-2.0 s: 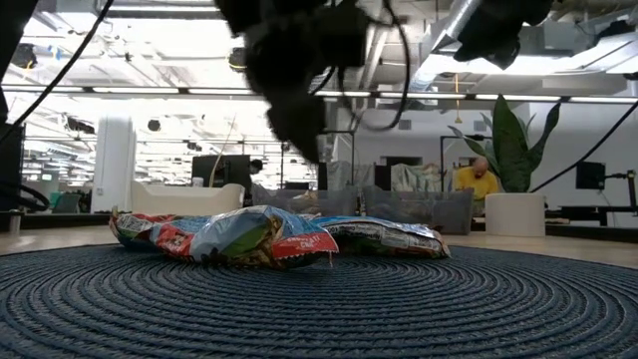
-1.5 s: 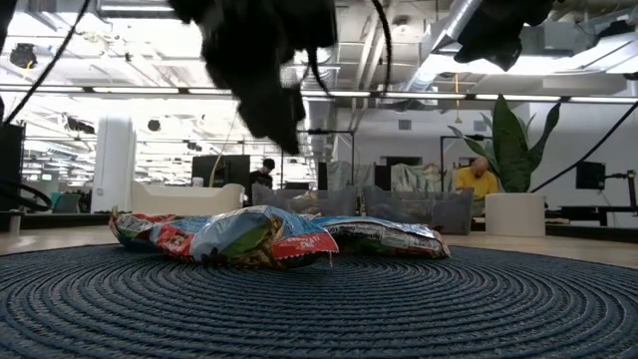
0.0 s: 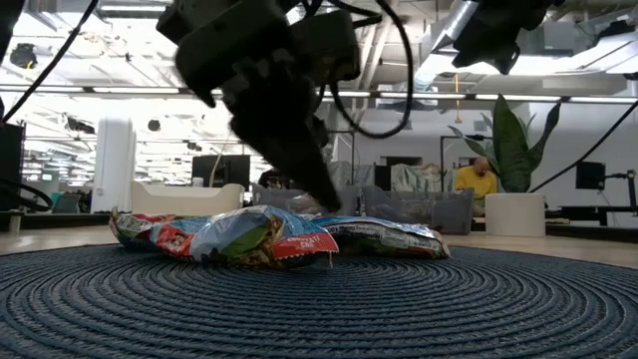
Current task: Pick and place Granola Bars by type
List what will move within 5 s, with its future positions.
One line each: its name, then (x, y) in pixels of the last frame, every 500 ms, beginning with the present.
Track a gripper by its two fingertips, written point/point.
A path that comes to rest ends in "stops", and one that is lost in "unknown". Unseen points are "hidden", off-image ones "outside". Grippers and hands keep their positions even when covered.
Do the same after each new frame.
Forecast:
blue and brown granola bar: (375, 236) (373, 237) (369, 234) (356, 178) (332, 118) (304, 140) (298, 162) (300, 205) (306, 208) stops
robot's left gripper: (338, 207)/(334, 202) (334, 242)/(333, 240) (328, 246)/(328, 246) (335, 192)/(336, 190) (319, 120)/(321, 119) (295, 142)/(297, 141) (293, 155)/(297, 153) (293, 148)/(302, 142) (284, 56)/(286, 45) outside outside
robot's right gripper: (455, 51)/(453, 66) (463, 17)/(456, 38) (464, 3)/(457, 26) (464, 3)/(456, 26) (439, 14)/(436, 33) (417, 53)/(423, 62) (416, 59)/(422, 68) (416, 59)/(422, 68) (423, 57)/(423, 71) (407, 115)/(404, 126) (375, 178)/(374, 184)

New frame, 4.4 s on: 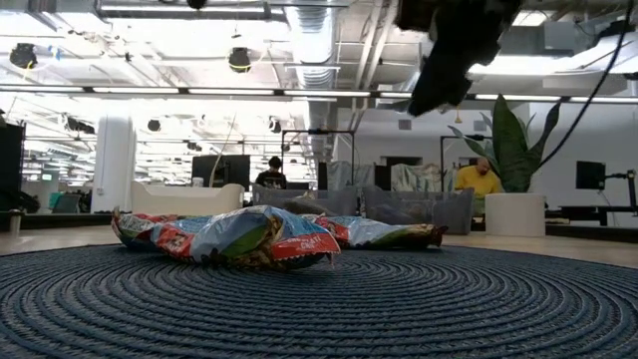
blue and red granola bar: (373, 232) (373, 232) (372, 230) (360, 197) (333, 122) (310, 55) (299, 17) hidden hidden hidden (288, 1)
robot's left gripper: outside outside outside outside outside (223, 4)/outside (251, 6)/outside outside outside outside outside
robot's right gripper: (414, 102)/(410, 114) (384, 168)/(382, 175) (356, 225)/(355, 227) (355, 241)/(355, 241) (330, 198)/(330, 198) (293, 35)/(293, 35) (283, 2)/(283, 2) outside outside outside outside

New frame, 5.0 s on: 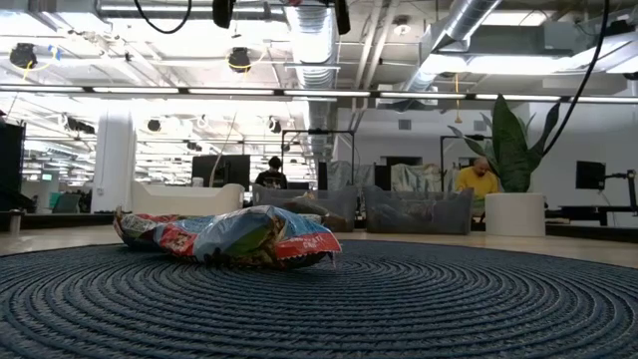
blue and red granola bar: (289, 0) (267, 13) (228, 59) (195, 105) (210, 168) hidden hidden hidden hidden hidden hidden
robot's left gripper: outside outside (230, 52)/(234, 48) (197, 86)/(203, 86) (196, 110)/(209, 109) (217, 87)/(226, 78) (172, 78)/(171, 54) (133, 99)/(126, 77) (115, 98)/(107, 81) (116, 98)/(105, 80) (143, 126)/(131, 110)
robot's right gripper: outside outside outside outside outside outside outside/(335, 18) (337, 36)/(340, 58) (313, 63)/(320, 93) (277, 42)/(286, 72) (327, 50)/(332, 75)

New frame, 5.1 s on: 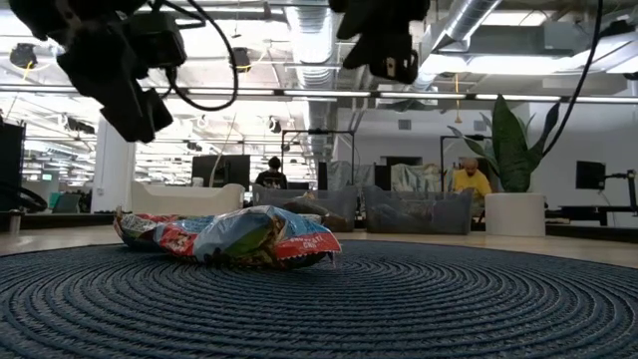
blue and red granola bar: (177, 232) (177, 232) (170, 232) (164, 231) (176, 214) (213, 134) (199, 131) (185, 178) hidden hidden hidden
robot's left gripper: (149, 138)/(138, 122) (162, 169)/(151, 149) (180, 227)/(173, 220) (173, 230)/(168, 225) (173, 226)/(173, 225) (217, 130)/(217, 130) (192, 128)/(192, 128) (187, 161)/(191, 161) (211, 156)/(220, 151) (248, 119)/(253, 109) (252, 195)/(260, 187)
robot's right gripper: (342, 42)/(346, 67) outside/(381, 11) outside/(387, 4) outside/(386, 2) outside/(385, 3) outside/(365, 5) outside/(334, 12) stops

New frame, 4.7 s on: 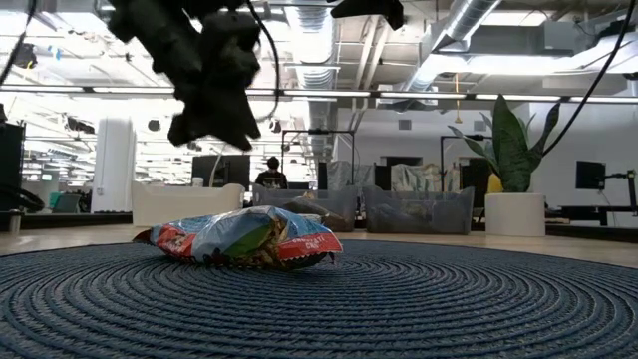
blue and red granola bar: (276, 227) (276, 227) (276, 227) (276, 227) (284, 227) (285, 227) (295, 228) (304, 229) (306, 229) (298, 207) (273, 159)
blue and red granola bar: (240, 237) (240, 237) (240, 237) (240, 237) (240, 237) (240, 237) (248, 238) (255, 240) (256, 239) (250, 237) (247, 235)
robot's left gripper: (251, 147)/(257, 137) (252, 214)/(261, 206) (264, 212)/(272, 204) (267, 213)/(279, 200) (278, 229)/(287, 223) (287, 218)/(290, 216) (282, 221)/(297, 208) (277, 244)/(290, 236) (292, 242)/(301, 237) (283, 236)/(285, 235) (272, 151)/(273, 150)

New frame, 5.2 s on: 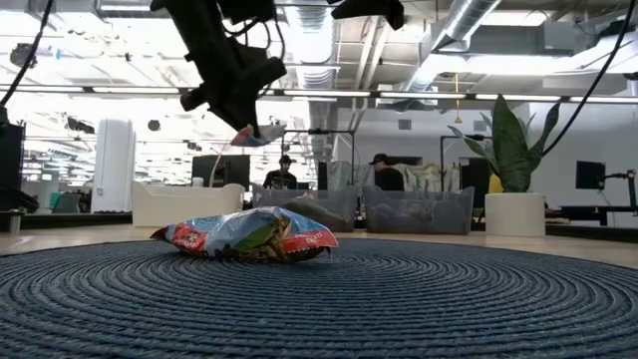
blue and red granola bar: (258, 136) (227, 151) (202, 164) hidden hidden hidden hidden hidden hidden hidden hidden
blue and red granola bar: (247, 235) (247, 235) (247, 235) (247, 235) (247, 235) (247, 235) (247, 235) (246, 235) (256, 225) (267, 168) (244, 166)
robot's left gripper: (253, 141)/(255, 141) (214, 152)/(216, 153) (196, 159)/(202, 160) (224, 154)/(229, 147) (226, 87)/(214, 74) (214, 159)/(176, 132) (248, 207)/(218, 207) (243, 256)/(205, 263) (246, 254)/(229, 258) (255, 189)/(252, 188) (234, 120)/(235, 120)
robot's right gripper: (328, 3)/(332, 15) (332, 17)/(338, 26) (332, 17)/(338, 26) (331, 14)/(337, 24) (334, 17)/(339, 27) (334, 16)/(339, 27) (335, 14)/(340, 25) (336, 15)/(341, 26) (336, 15)/(341, 26) (336, 12)/(340, 24) (331, 3)/(335, 16)

